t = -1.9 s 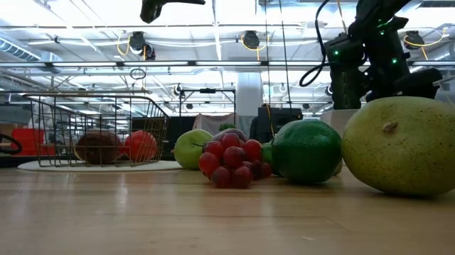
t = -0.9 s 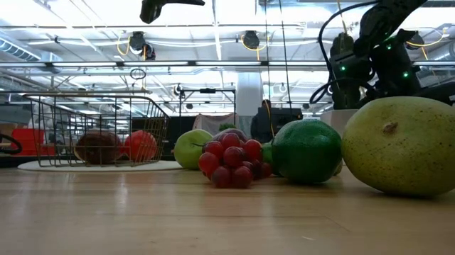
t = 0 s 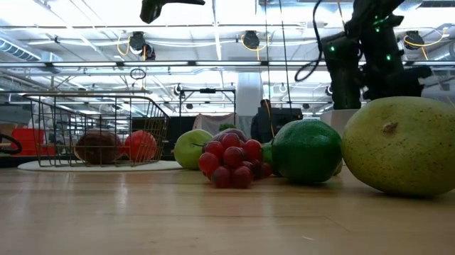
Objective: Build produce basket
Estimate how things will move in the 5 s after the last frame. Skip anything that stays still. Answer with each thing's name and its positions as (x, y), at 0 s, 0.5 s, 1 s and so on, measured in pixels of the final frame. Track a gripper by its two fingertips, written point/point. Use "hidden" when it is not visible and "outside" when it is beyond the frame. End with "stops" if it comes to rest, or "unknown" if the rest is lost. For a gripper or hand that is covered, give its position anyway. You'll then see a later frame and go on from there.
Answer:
robot's right gripper: (410, 119)/(399, 121) (375, 76)/(375, 88) (332, 24)/(334, 47) outside outside outside outside outside outside outside outside

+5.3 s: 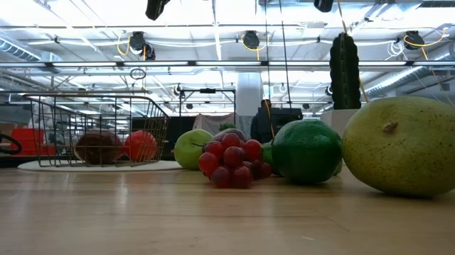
robot's left gripper: outside outside outside outside outside outside outside outside outside outside (261, 3)/outside
robot's right gripper: outside outside outside outside outside outside outside outside outside outside outside/(277, 0)

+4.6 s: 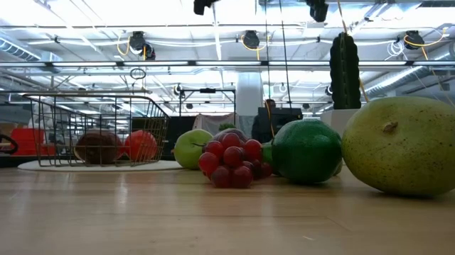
red-orange bell pepper: hidden (267, 0) hidden hidden hidden hidden hidden hidden hidden hidden (167, 38)
robot's left gripper: outside (263, 6)/outside (264, 2)/outside outside outside outside outside outside outside outside (151, 52)/(166, 38)
robot's right gripper: outside outside/(277, 0) outside/(277, 0) outside outside outside outside outside outside outside outside/(288, 2)

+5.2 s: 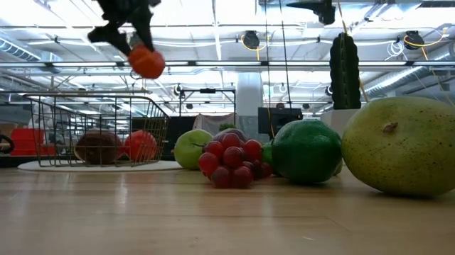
red-orange bell pepper: (146, 62) (142, 92) (138, 122) (134, 147) stops
robot's left gripper: (135, 65)/(151, 57) (121, 101)/(138, 96) (124, 119)/(143, 112) (134, 109)/(156, 96) (168, 57)/(180, 44) (179, 20)/(187, 5) outside outside outside outside outside
robot's right gripper: outside/(287, 5) outside/(280, 11) outside outside outside outside/(320, 25) (353, 2)/(356, 43) outside/(378, 4) outside outside outside

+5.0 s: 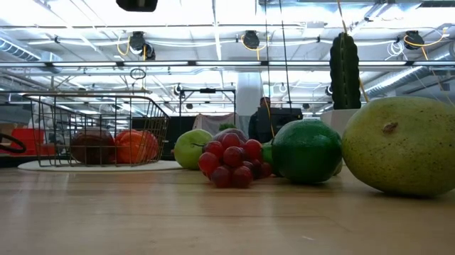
robot's left gripper: outside outside outside outside outside outside outside outside (254, 14)/outside (256, 6)/outside outside

